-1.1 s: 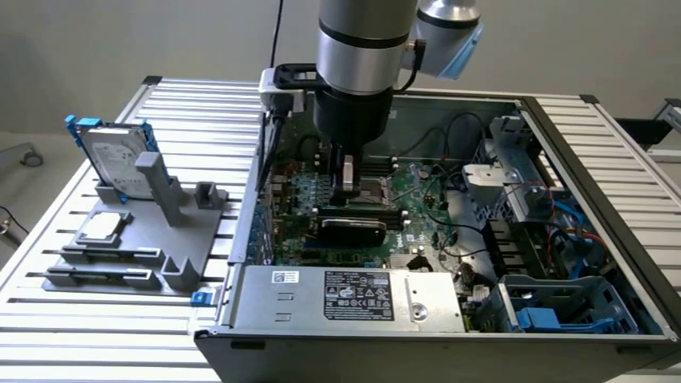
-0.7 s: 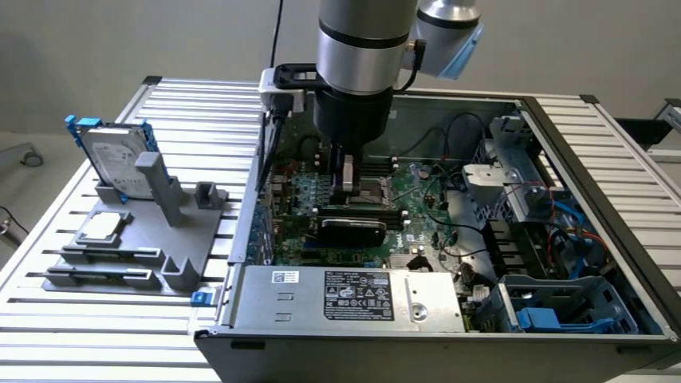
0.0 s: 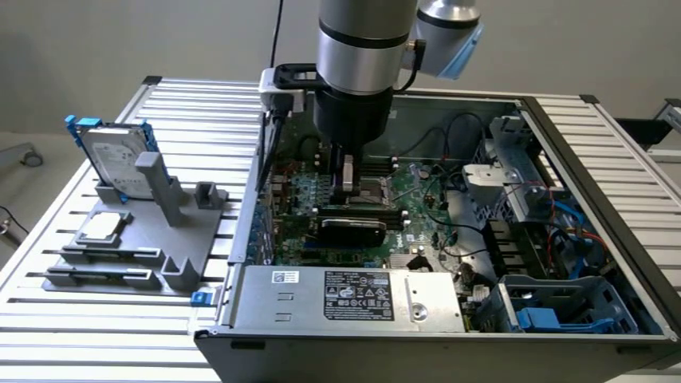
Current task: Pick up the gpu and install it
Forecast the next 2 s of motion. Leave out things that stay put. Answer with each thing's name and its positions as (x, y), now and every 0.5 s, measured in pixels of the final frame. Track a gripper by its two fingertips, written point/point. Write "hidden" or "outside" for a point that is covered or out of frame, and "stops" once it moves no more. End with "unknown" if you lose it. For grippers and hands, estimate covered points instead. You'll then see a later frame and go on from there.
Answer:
gripper: (337, 200)/(337, 200) (337, 200)/(337, 200) (337, 200)/(337, 200) (331, 201)/(331, 202) (323, 204)/(323, 205)

